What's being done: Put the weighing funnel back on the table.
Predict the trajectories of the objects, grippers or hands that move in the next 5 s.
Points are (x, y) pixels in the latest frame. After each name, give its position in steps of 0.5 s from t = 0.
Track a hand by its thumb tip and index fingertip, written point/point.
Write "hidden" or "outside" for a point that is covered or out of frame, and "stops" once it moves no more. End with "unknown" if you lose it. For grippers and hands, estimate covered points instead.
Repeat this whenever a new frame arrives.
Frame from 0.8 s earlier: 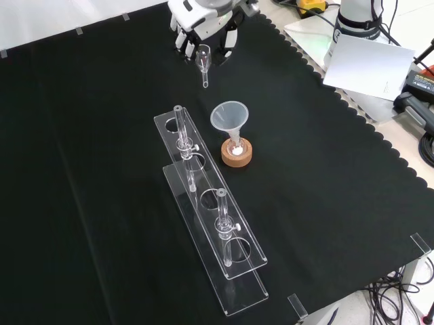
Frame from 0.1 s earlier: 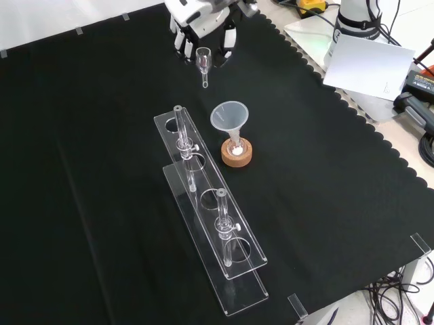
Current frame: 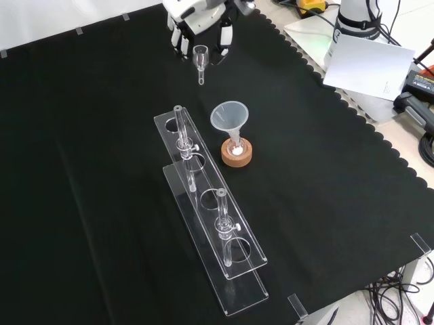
glass weighing funnel: (201, 62) (192, 60) (184, 69) (175, 90) (172, 102) (170, 112) (169, 122) (169, 123) (169, 122) (168, 122) (163, 124)
white robot hand: (214, 62)/(187, 59) (205, 62)/(179, 58) (197, 71)/(171, 66) (188, 91)/(162, 88) (185, 103)/(160, 101) (183, 112)/(158, 111) (181, 121)/(157, 121) (181, 122)/(156, 122) (181, 122)/(154, 122) (181, 120)/(150, 122) (182, 117)/(137, 121)

